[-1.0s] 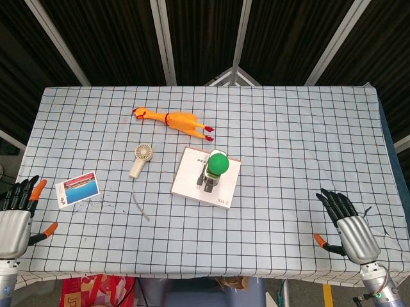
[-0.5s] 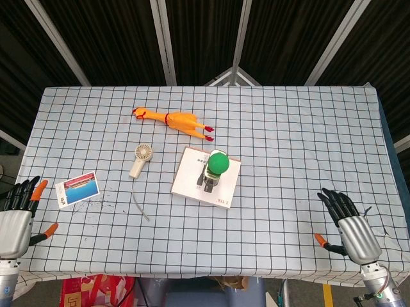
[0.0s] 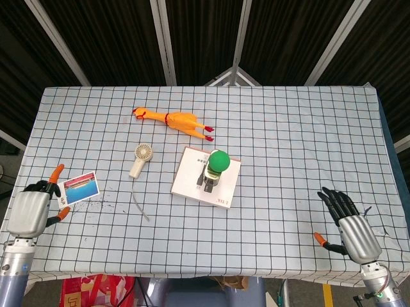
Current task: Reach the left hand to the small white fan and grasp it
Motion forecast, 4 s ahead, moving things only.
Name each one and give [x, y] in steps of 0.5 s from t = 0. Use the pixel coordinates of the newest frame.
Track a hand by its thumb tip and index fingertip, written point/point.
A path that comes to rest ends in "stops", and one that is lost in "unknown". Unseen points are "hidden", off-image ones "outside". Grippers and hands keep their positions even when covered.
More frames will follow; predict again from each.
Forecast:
left robot hand: [69, 208]/[63, 164] [100, 192]/[101, 155] [122, 190]/[126, 156] [131, 190]/[136, 159] [133, 189]/[138, 159] [133, 189]/[138, 161] [134, 189]/[139, 160] [130, 188]/[135, 158] [119, 181]/[119, 145]

